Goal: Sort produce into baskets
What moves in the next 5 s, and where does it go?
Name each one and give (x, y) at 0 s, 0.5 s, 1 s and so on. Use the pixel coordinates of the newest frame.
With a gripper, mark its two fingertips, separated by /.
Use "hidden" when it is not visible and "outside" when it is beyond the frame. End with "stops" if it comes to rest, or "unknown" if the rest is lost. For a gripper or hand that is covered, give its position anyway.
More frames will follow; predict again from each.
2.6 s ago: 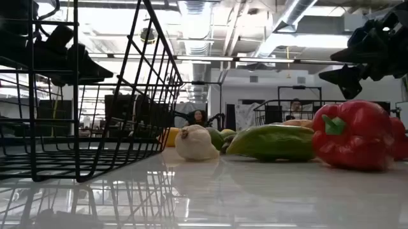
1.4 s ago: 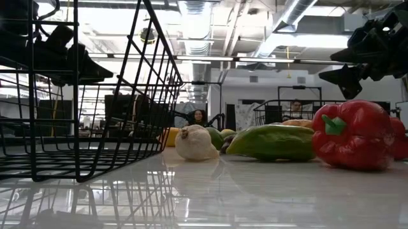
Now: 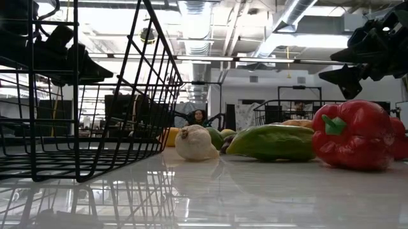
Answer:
yellow lemon: (170, 137) (170, 137) (170, 137) (170, 137) (170, 137) (170, 137) (170, 137) (170, 137) (171, 132) (174, 111) (177, 89)
robot's left gripper: (105, 80)/(113, 77) (105, 81)/(113, 75) (104, 84)/(113, 72) (102, 86)/(111, 72) (115, 76)/(123, 61) (154, 77)/(163, 67) (182, 101)/(192, 97) (182, 119)/(189, 119) (180, 124)/(185, 126) (171, 144)/(175, 148) (167, 127)/(168, 131)
robot's right gripper: (330, 59)/(319, 78) (330, 59)/(319, 78) (328, 60)/(318, 79) (322, 65)/(315, 82) (319, 57)/(311, 73) (308, 58)/(301, 74) (309, 57)/(300, 72) (311, 56)/(301, 71) (312, 58)/(302, 72) stops

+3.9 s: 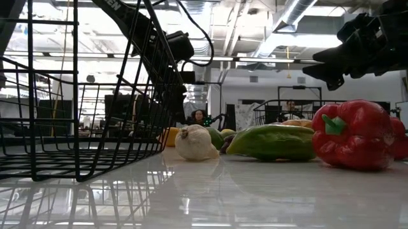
yellow lemon: (170, 137) (173, 115) (177, 93) (175, 80) (157, 101) (138, 121) (128, 134) (132, 135) stops
green lime: (210, 139) (210, 139) (210, 139) (210, 139) (210, 139) (210, 139) (210, 139) (210, 139) (211, 139) (214, 140) (216, 125)
robot's left gripper: (180, 121)/(184, 124) (172, 142)/(176, 146) (171, 135)/(173, 139) (174, 74)/(175, 68) (142, 48)/(138, 41) (166, 49)/(173, 46) (214, 77)/(224, 71) (219, 118)/(226, 115) (226, 115)/(231, 114) (214, 141)/(216, 147) (212, 141)/(211, 146)
robot's right gripper: (312, 58)/(302, 72) (312, 59)/(302, 73) (312, 60)/(302, 74) (314, 64)/(304, 79) (317, 58)/(304, 74) stops

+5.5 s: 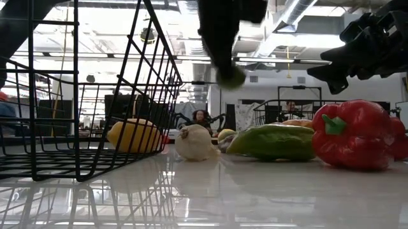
green lime: (230, 77) (176, 14) (101, 66) (79, 139) stops
white garlic bulb: (195, 143) (195, 143) (195, 143) (195, 143) (195, 143) (195, 143) (195, 143) (195, 143) (199, 131) (212, 69) (193, 16)
robot's left gripper: (226, 79)/(227, 78) (171, 24)/(167, 16) (100, 70)/(95, 74) (145, 54)/(143, 50) (227, 79)/(240, 69) (217, 129)/(222, 133) (201, 138)/(201, 145) (202, 139)/(199, 144) (204, 139)/(203, 141) (220, 59)/(221, 57) (188, 10)/(188, 5)

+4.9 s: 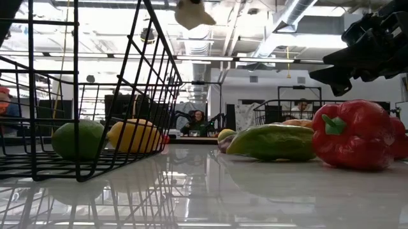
white garlic bulb: (193, 14) (190, 22) (187, 30) (208, 40) (247, 52) (272, 76) (277, 98) hidden hidden hidden hidden
robot's left gripper: (195, 9)/(195, 4) (154, 42)/(150, 41) (169, 26)/(167, 26) (219, 39)/(220, 40) (251, 44)/(255, 44) (271, 71)/(276, 71) (271, 84)/(281, 87) (250, 59)/(255, 63) (222, 89)/(224, 90) (178, 90)/(187, 89) (164, 112)/(175, 112)
robot's right gripper: (322, 60)/(309, 77) (322, 60)/(309, 77) (322, 60)/(309, 77) (322, 60)/(309, 77) (322, 60)/(309, 77) (322, 61)/(308, 76) (313, 65)/(303, 78) (312, 78)/(305, 90) (318, 85)/(311, 100) (314, 74)/(308, 88) (309, 59)/(302, 71)

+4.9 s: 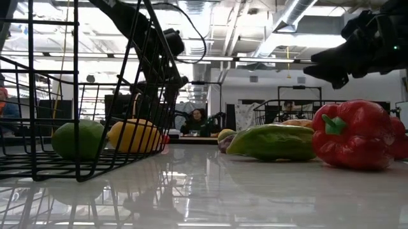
red strawberry: (163, 139) (163, 139) (163, 139) (163, 139) (163, 139) (163, 139) (163, 139) (162, 139) (161, 139) (180, 54) (148, 44)
robot's left gripper: (163, 111)/(174, 111) (168, 118)/(179, 118) (164, 127)/(175, 127) (162, 129)/(174, 131) (158, 134)/(175, 135) (159, 137)/(176, 138) (155, 138)/(171, 139) (160, 138)/(170, 139) (164, 139)/(169, 139) (179, 89)/(183, 87) (142, 23)/(140, 11)

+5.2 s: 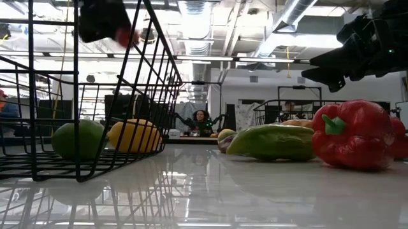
red strawberry: (127, 38) (115, 145) stops
pale yellow-green fruit: (228, 137) (228, 137) (228, 137) (228, 137) (228, 137) (228, 137) (228, 137) (230, 137) hidden (236, 137) (236, 137)
robot's left gripper: (128, 44)/(130, 30) (146, 59)/(150, 42) (189, 34)/(197, 31) (197, 12)/(201, 10) outside outside outside outside (157, 0)/outside (157, 0)/outside (156, 3)/(161, 0)
robot's right gripper: (309, 62)/(301, 75) (319, 44)/(304, 63) (289, 55)/(281, 70) (263, 79)/(252, 88) (231, 120)/(231, 120) (226, 116)/(226, 117) (221, 113)/(226, 113) (223, 135)/(226, 130) (221, 143)/(223, 135) (224, 121)/(227, 114) (225, 121)/(233, 117)

